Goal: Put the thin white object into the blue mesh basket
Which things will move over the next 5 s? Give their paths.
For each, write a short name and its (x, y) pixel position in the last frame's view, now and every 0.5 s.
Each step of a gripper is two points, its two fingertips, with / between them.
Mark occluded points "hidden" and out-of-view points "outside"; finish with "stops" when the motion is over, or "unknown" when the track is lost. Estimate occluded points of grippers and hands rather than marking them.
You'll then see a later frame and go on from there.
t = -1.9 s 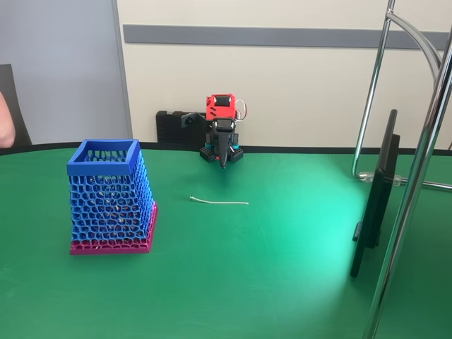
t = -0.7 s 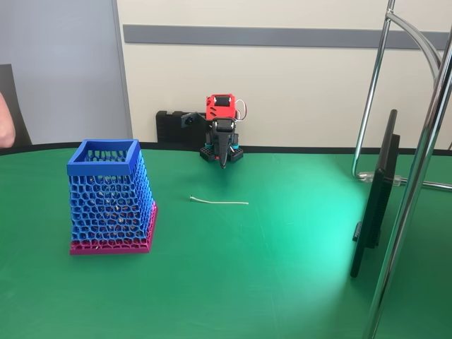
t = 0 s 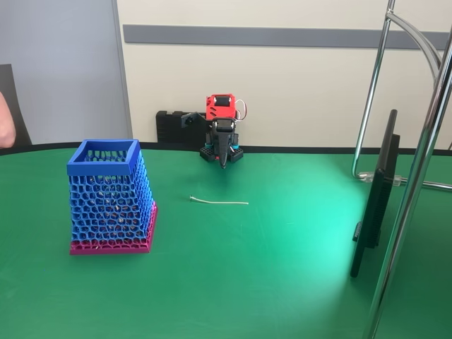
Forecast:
gripper: (223, 169)/(223, 169) (223, 170)/(223, 170) (223, 171)/(223, 171) (221, 170)/(221, 170) (217, 167)/(217, 167) (207, 173)/(207, 173) (200, 183)/(199, 183) (200, 191)/(197, 194) (200, 196)/(196, 201) (198, 197)/(194, 202) (198, 197)/(197, 198)

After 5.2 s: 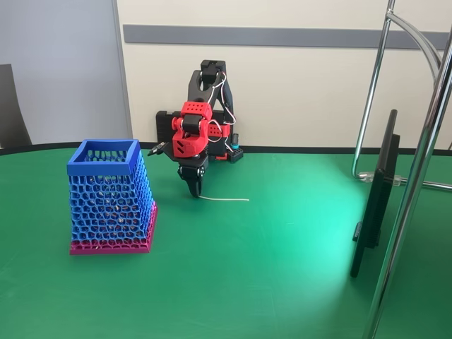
thin white cable tie: (220, 198) (201, 178) (182, 157) (154, 122) (106, 111) (102, 129) (117, 148) (114, 180) (108, 209) stops
gripper: (198, 197)/(198, 198) (185, 190)/(185, 190) (158, 151)/(158, 150) (133, 97)/(134, 96) (94, 66)/(94, 66) (86, 111)/(87, 110) (100, 124)/(101, 121) (109, 138)/(112, 134) (149, 142)/(157, 136) (191, 147)/(199, 138) (205, 160)/(212, 151)

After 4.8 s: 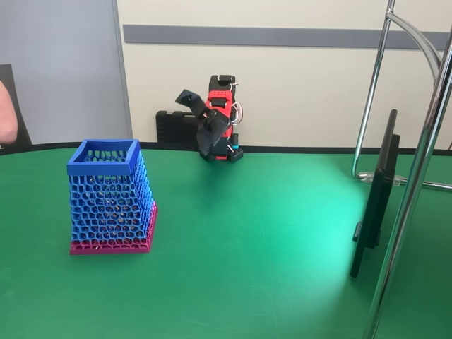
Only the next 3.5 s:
gripper: (203, 155)/(212, 146) (211, 164)/(216, 155) (218, 170)/(219, 167) (221, 169)/(221, 169) stops

